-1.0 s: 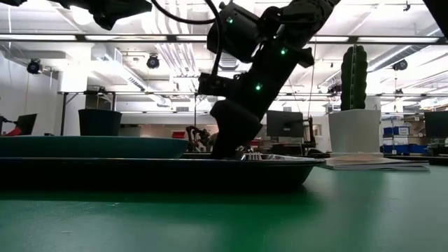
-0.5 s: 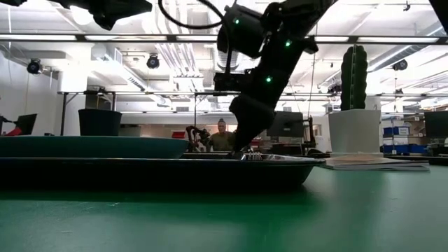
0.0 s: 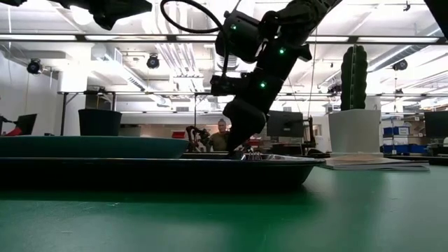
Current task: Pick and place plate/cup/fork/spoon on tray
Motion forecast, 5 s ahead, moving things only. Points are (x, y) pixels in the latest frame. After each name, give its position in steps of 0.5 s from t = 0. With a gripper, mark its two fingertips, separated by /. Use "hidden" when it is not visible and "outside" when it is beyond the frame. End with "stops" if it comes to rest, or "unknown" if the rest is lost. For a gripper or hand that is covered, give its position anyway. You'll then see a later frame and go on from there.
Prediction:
metal spoon: (237, 158) (236, 158) (236, 158) (235, 158) (233, 158) (231, 158) (225, 158) stops
right gripper: (227, 154)/(230, 153) (229, 157)/(233, 155) (233, 150)/(237, 148) (244, 151)/(247, 150) (243, 159)/(245, 157) (242, 158)/(245, 157) (227, 153)/(230, 152) (237, 154)/(240, 153) stops

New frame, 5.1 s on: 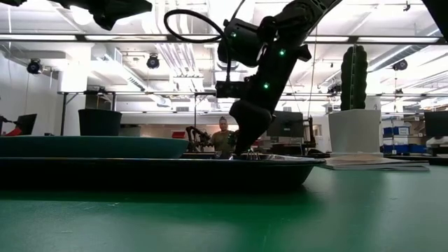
left gripper: (152, 8)/(150, 4) (152, 9)/(150, 5) (152, 11)/(150, 7) (151, 16)/(150, 11) (137, 29)/(136, 24) (123, 44)/(122, 40) (116, 56)/(115, 52) (115, 67)/(114, 64) (117, 78)/(116, 75) (117, 87)/(117, 84) (117, 95)/(117, 92)
right gripper: (234, 156)/(238, 155) (233, 150)/(236, 149) (238, 140)/(240, 140) (256, 114)/(257, 112) (291, 88)/(291, 84) (320, 74)/(320, 70) (340, 64)/(340, 60) (348, 62)/(348, 58) stops

